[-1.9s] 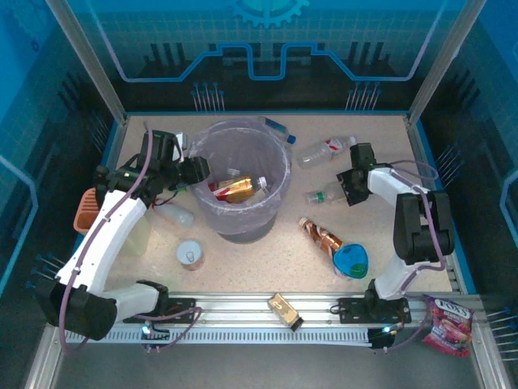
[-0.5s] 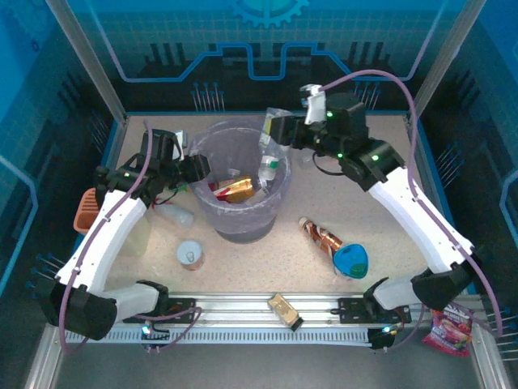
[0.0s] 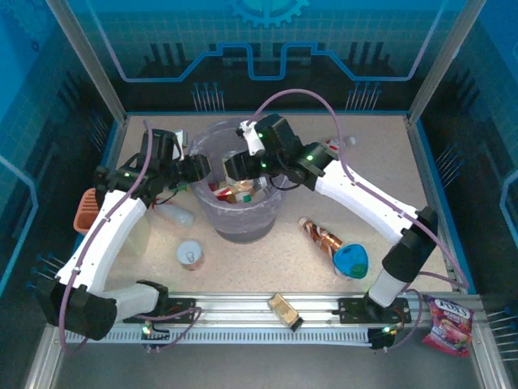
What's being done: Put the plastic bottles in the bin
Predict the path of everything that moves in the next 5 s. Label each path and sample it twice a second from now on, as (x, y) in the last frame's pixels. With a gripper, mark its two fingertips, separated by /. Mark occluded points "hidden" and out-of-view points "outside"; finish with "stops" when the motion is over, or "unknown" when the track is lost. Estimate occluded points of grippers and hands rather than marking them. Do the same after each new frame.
clear bottle with green label: (239, 177) (237, 189) (252, 191) (257, 191) stops
brown coffee bottle: (323, 238) (323, 238) (323, 238) (323, 238) (323, 238) (323, 238) (323, 238) (323, 237) (324, 231) (322, 194) (315, 140)
robot's right gripper: (228, 167)/(242, 161) (221, 176)/(241, 170) (217, 166)/(241, 154) (272, 147)/(299, 134) (324, 207)/(353, 197) (317, 239)/(343, 229) (315, 245)/(339, 237) (317, 244)/(336, 239) (319, 236)/(333, 234) (316, 199)/(329, 199) (310, 147)/(321, 147)

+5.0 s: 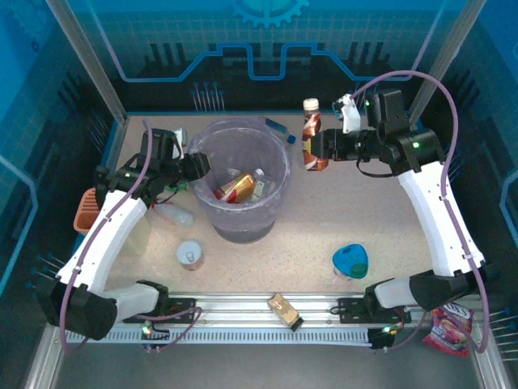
brown coffee bottle: (314, 137) (255, 145) (228, 162) (225, 172) (219, 178) (214, 182) stops
red-label bottle with white cap: (325, 152) (325, 152) (325, 152) (325, 152) (325, 152) (325, 152) (325, 152) (325, 152) (328, 152) (332, 151) (330, 136)
robot's right gripper: (310, 147)/(321, 147) (247, 156)/(258, 154) (226, 173)/(237, 171) (221, 173)/(242, 168) (222, 160)/(245, 152) (289, 132)/(315, 133) (322, 140)/(347, 154) (323, 146)/(342, 164) (321, 145)/(337, 162) (323, 147)/(334, 159) (332, 140)/(342, 151)

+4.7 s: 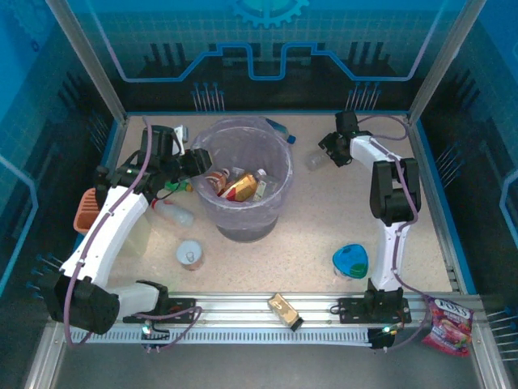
red-label bottle with white cap: (332, 151) (328, 126) (325, 100) (256, 141) (241, 169) (245, 174) stops
robot's right gripper: (324, 147)/(334, 158) (338, 130)/(349, 139) (318, 106)/(330, 110) (241, 154)/(252, 147) (237, 191)/(254, 175) (233, 188)/(255, 167) (235, 162)/(261, 141) (300, 121)/(329, 121) (288, 134)/(311, 131) (279, 135)/(300, 135) (274, 138)/(294, 140)

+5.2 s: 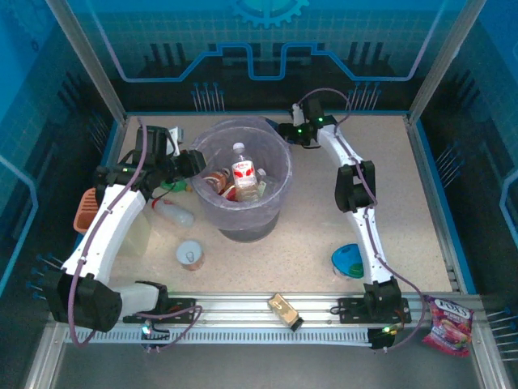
clear bottle with blue cap: (274, 130) (278, 126) (280, 126) (280, 126) (279, 127) (279, 127) (280, 127) (282, 125) (300, 114) (309, 86) (279, 113)
robot's right gripper: (273, 138)/(290, 141) (278, 138)/(291, 141) (288, 145)/(297, 147) (294, 142)/(306, 146) (286, 124)/(299, 130) (275, 130)/(292, 134) (276, 131)/(290, 134) (279, 133)/(290, 135) (300, 120)/(311, 124) (314, 94)/(326, 96) (260, 127)/(272, 121)

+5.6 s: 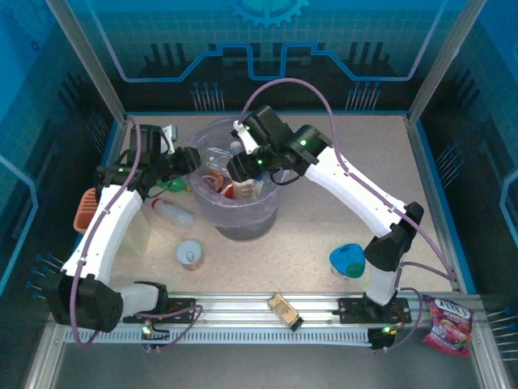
clear bottle with blue cap: (231, 163) (223, 178) (228, 187) stops
red-label bottle with orange cap: hidden hidden hidden hidden hidden (285, 165) (285, 165) (285, 165) (290, 158) (311, 128) (282, 132)
robot's right gripper: (233, 172)/(248, 165) (225, 181)/(245, 170) (218, 189)/(231, 184) (224, 168)/(242, 162) (288, 131)/(311, 134) (283, 152)/(306, 159) (277, 157)/(296, 164) (277, 160)/(292, 166) (282, 159)/(294, 163) (309, 119)/(324, 121) (267, 123)/(283, 116)

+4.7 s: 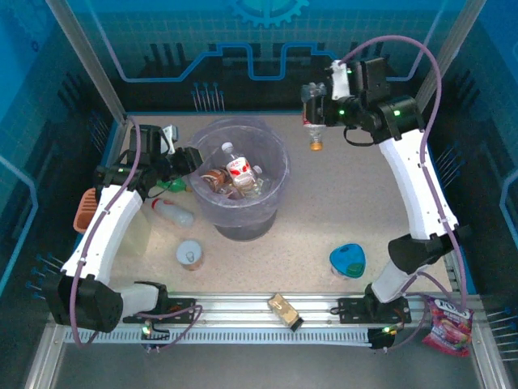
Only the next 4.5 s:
translucent bin with liner: (239, 176) (240, 176) (240, 176) (240, 176) (251, 176) (278, 175) (293, 174) (301, 174) stops
clear bottle with green label: (257, 188) (257, 188) (257, 188) (258, 188) (268, 187) (293, 188) (307, 188) (315, 189) stops
brown coffee bottle: (213, 179) (214, 179) (214, 179) (214, 179) (225, 178) (251, 175) (267, 173) (275, 173) stops
red-label bottle with white cap: (240, 170) (240, 170) (239, 172) (238, 173) (249, 172) (275, 171) (291, 170) (298, 170) stops
clear bottle with blue cap: (229, 190) (229, 190) (229, 190) (229, 190) (240, 188) (266, 186) (280, 186) (288, 186) stops
red-label bottle with orange cap: (314, 114) (258, 146) (261, 161) (259, 161) (269, 161) (297, 162) (313, 163) (322, 163) stops
gold and red bottle: (237, 187) (237, 187) (237, 187) (238, 187) (249, 186) (275, 185) (289, 185) (297, 185) stops
robot's left gripper: (191, 162)/(200, 159) (194, 163)/(202, 159) (194, 163)/(202, 159) (196, 162)/(204, 159) (207, 161)/(215, 158) (236, 156)/(245, 154) (264, 151)/(273, 150) (258, 153)/(282, 150) (225, 132)/(244, 118) (230, 138)/(246, 119)
robot's right gripper: (309, 111)/(325, 110) (246, 145)/(260, 136) (247, 160)/(266, 146) (244, 144)/(272, 128) (309, 128)/(333, 134) (342, 148)/(357, 158) (354, 161)/(366, 171) (350, 161)/(356, 167) (351, 162)/(354, 165) (351, 161)/(352, 162)

